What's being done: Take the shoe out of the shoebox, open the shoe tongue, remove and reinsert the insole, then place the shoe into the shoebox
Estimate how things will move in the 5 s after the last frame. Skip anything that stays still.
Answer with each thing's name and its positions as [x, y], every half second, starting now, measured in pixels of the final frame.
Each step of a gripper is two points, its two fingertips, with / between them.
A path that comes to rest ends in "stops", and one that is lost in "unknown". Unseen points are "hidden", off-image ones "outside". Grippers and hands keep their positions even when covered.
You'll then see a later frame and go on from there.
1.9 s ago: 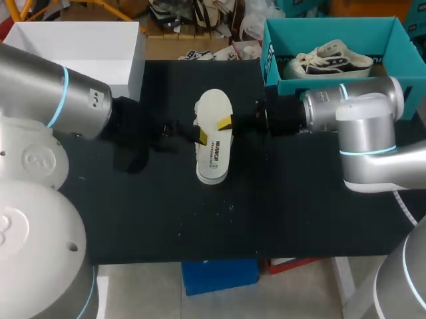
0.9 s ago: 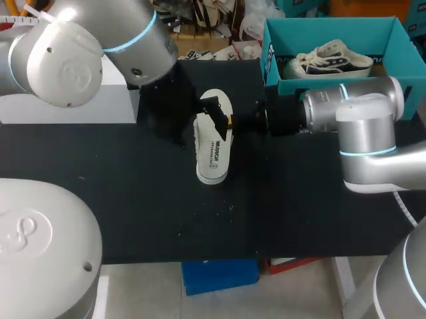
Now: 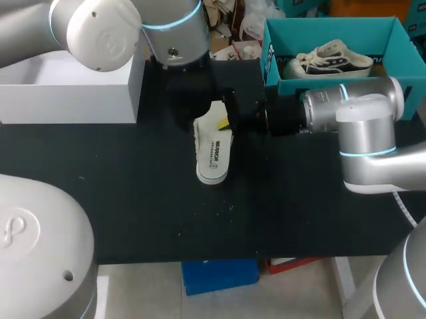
robot's left gripper: [232, 129]/[195, 132] [237, 104]/[201, 105] [243, 86]/[209, 87] [245, 80]/[211, 81] [243, 107]/[207, 108] [241, 136]/[202, 138] [225, 144]/[190, 149] [208, 141]/[183, 152] [193, 130]/[183, 151] [193, 130]/[185, 149] [193, 134]/[190, 155]

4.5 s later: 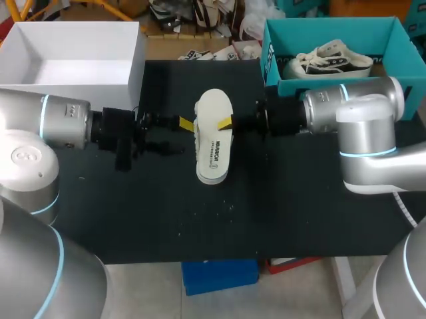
white insole with blue underside: [214, 134] [214, 134] [214, 134] [214, 134] [214, 134] [215, 136] [214, 141] [204, 156] [198, 162] stops
robot's left gripper: [193, 130]/[185, 149] [193, 134]/[190, 155] [203, 138]/[203, 150] [210, 134]/[209, 143] [213, 133]/[213, 140] [216, 134]/[216, 135] [216, 138]/[216, 139] [206, 156]/[205, 157] [200, 155]/[199, 157] [199, 161]/[198, 163] [202, 159]/[201, 161]
robot's right gripper: [217, 128]/[217, 129] [217, 128]/[217, 129] [217, 128]/[217, 129] [217, 128]/[217, 129] [217, 128]/[217, 129] [217, 128]/[217, 129] [226, 130]/[231, 140] [254, 130]/[269, 157] [256, 132]/[275, 159] [263, 145]/[282, 168] [269, 148]/[292, 165]

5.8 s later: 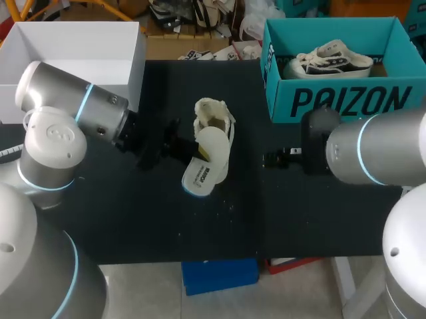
white insole with blue underside: [207, 161] [210, 163] [211, 163] [211, 164] [210, 164] [208, 165] [201, 171] [202, 167] [202, 163] [204, 158] [209, 152]
robot's left gripper: [208, 159]/[207, 161] [211, 161]/[210, 162] [212, 162]/[211, 163] [210, 163]/[209, 165] [212, 164]/[211, 165] [208, 165]/[206, 166] [202, 170]/[201, 172] [201, 171]/[200, 173] [202, 165]/[201, 167] [205, 157]/[203, 159] [210, 151]/[209, 152]
robot's right gripper: [265, 160]/[299, 159] [270, 167]/[307, 163] [272, 170]/[309, 165] [271, 168]/[308, 162] [277, 167]/[310, 157] [280, 166]/[312, 156] stops

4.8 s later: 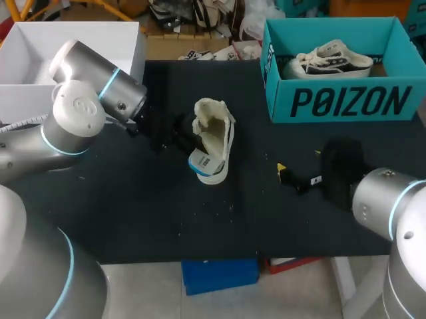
white insole with blue underside: [208, 152] [210, 151] [211, 156] [212, 148] [212, 147] [213, 146] [214, 142] stops
robot's left gripper: [208, 154]/[207, 155] [214, 148]/[209, 153] [213, 152]/[200, 165] [207, 155]/[206, 156] [209, 147]/[208, 149] [215, 139]/[204, 155] [208, 153]/[205, 157] [211, 151]/[210, 152] [220, 144]/[208, 157] [216, 142]/[205, 150] [209, 155]/[209, 155]

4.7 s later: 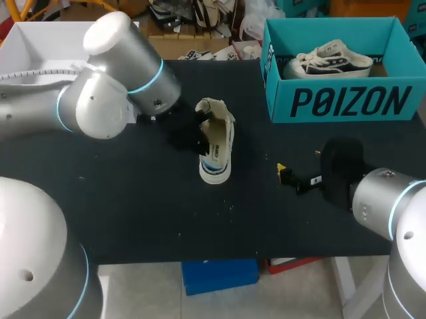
robot's left gripper: [210, 151]/[207, 153] [211, 158]/[211, 158] [216, 166]/[216, 166] [216, 130]/[216, 130] [197, 92]/[197, 92] [209, 97]/[209, 97] [212, 110]/[212, 110] [215, 120]/[215, 120] [221, 125]/[221, 125] [211, 112]/[211, 112] [201, 120]/[201, 120]

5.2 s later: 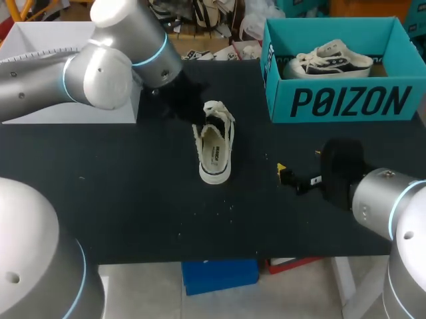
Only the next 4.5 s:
black and white canvas sneaker: [215, 141] [215, 141] [215, 141] [215, 141] [215, 141] [214, 141] [213, 117] [171, 78] [120, 47] [72, 50]
white insole with blue underside: [215, 141] [215, 141] [215, 141] [215, 141] [215, 141] [214, 141] [213, 118] hidden hidden hidden
robot's left gripper: [204, 124]/[204, 124] [203, 117]/[203, 118] [198, 123]/[187, 127] [198, 135]/[188, 138] [200, 143]/[191, 145] [200, 145]/[198, 145] [201, 118]/[200, 119] [174, 75]/[173, 76] [100, 54]/[100, 55] [59, 58]/[58, 59]

